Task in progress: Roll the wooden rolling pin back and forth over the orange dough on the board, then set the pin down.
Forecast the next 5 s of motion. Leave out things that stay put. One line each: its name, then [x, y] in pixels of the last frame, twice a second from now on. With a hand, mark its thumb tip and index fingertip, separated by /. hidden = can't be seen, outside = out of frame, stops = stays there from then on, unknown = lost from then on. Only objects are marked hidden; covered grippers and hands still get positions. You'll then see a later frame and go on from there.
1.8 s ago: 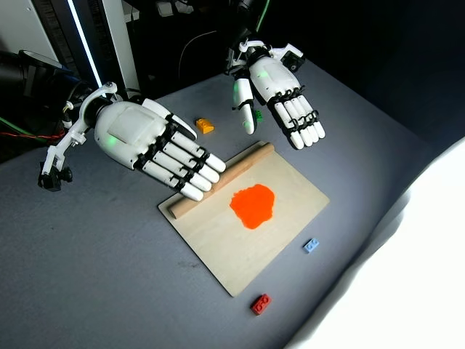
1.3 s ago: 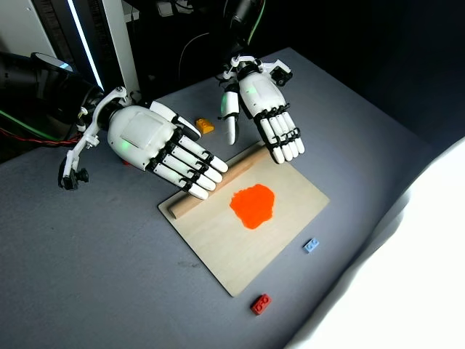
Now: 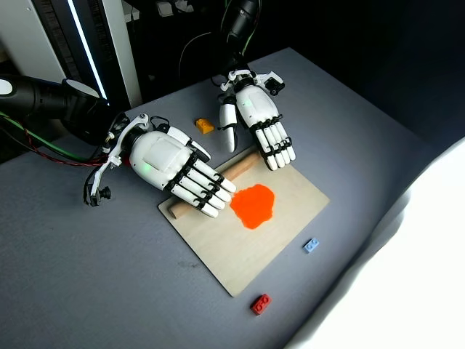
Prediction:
wooden rolling pin: [222, 180] [222, 180] [223, 181] [225, 183] [225, 185] [224, 187] [224, 190] [223, 194] [225, 198] [228, 201] [230, 203]
left robot hand: [209, 159]/[235, 190] [214, 164]/[239, 195] [216, 169]/[241, 200] [214, 171]/[239, 202] [214, 175]/[239, 207] [214, 179]/[238, 212] [214, 183]/[238, 217] [216, 188]/[240, 222] [220, 191]/[244, 227] [224, 194]/[248, 230] [225, 196]/[249, 231]
right robot hand: [231, 151]/[274, 169] [231, 152]/[273, 171] [229, 154]/[270, 173] [229, 156]/[271, 174] [231, 159]/[273, 177] [233, 162]/[275, 180] [236, 167]/[279, 186] [240, 173]/[283, 193] [242, 176]/[286, 195] [245, 178]/[289, 197] [247, 181]/[292, 200]

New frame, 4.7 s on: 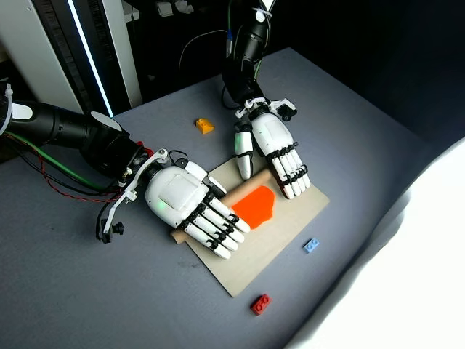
wooden rolling pin: [229, 201] [230, 204] [233, 207] [235, 210] [236, 212] [238, 215] [240, 218] [243, 222] [246, 225] [249, 230] [251, 232]
left robot hand: [225, 194]/[249, 230] [226, 197]/[250, 234] [228, 201]/[252, 238] [230, 204]/[255, 241] [233, 206]/[259, 243] [236, 207]/[263, 245] [239, 210]/[266, 248] [242, 212]/[270, 250] [245, 216]/[272, 254] [246, 219]/[275, 259] [246, 222]/[273, 264]
right robot hand: [246, 179]/[291, 198] [247, 182]/[293, 201] [249, 185]/[295, 205] [253, 188]/[299, 208] [255, 191]/[302, 211] [256, 193]/[303, 213] [256, 195]/[304, 216] [258, 198]/[304, 220] [259, 201]/[306, 223] [262, 205]/[309, 228] [264, 207]/[312, 230]

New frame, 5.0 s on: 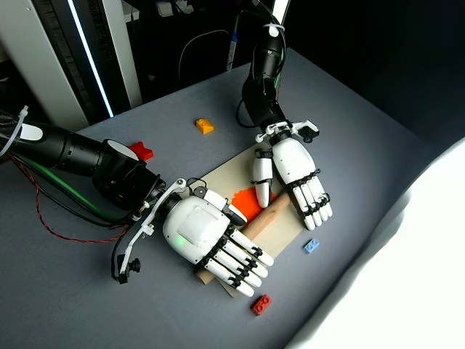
wooden rolling pin: [251, 232] [255, 236] [256, 238] [257, 239] [257, 239] [257, 239] [254, 237] [250, 234] [247, 232] [244, 228] [240, 223]
left robot hand: [246, 222]/[273, 264] [248, 225]/[276, 267] [248, 223]/[277, 265] [248, 222]/[277, 265] [248, 222]/[276, 265] [246, 222]/[274, 265] [241, 221]/[269, 263] [237, 220]/[262, 261] [234, 219]/[256, 259] [232, 214]/[253, 254] [229, 209]/[250, 249]
right robot hand: [264, 207]/[312, 230] [267, 210]/[315, 231] [268, 212]/[316, 233] [270, 213]/[317, 235] [270, 213]/[317, 235] [270, 211]/[315, 233] [269, 209]/[314, 231] [267, 204]/[310, 227] [264, 199]/[304, 222] [259, 194]/[300, 218] [256, 190]/[295, 214]

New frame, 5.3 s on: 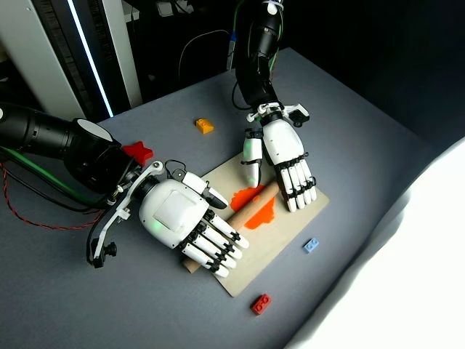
wooden rolling pin: [238, 220] [235, 217] [232, 214] [229, 211] [227, 209] [222, 204] [214, 197] [217, 198] stops
left robot hand: [227, 206]/[248, 246] [223, 205]/[243, 245] [219, 204]/[240, 244] [217, 201]/[238, 241] [215, 198]/[236, 237] [211, 196]/[232, 235] [203, 196]/[222, 236] [201, 195]/[221, 233] [209, 193]/[233, 234] [216, 190]/[244, 233] [209, 179]/[238, 233]
right robot hand: [254, 187]/[293, 212] [253, 184]/[291, 209] [250, 179]/[287, 205] [246, 175]/[283, 200] [242, 172]/[279, 197] [238, 169]/[275, 194] [233, 167]/[272, 192] [232, 165]/[270, 190] [230, 163]/[268, 189] [229, 161]/[267, 188] [219, 160]/[260, 194]

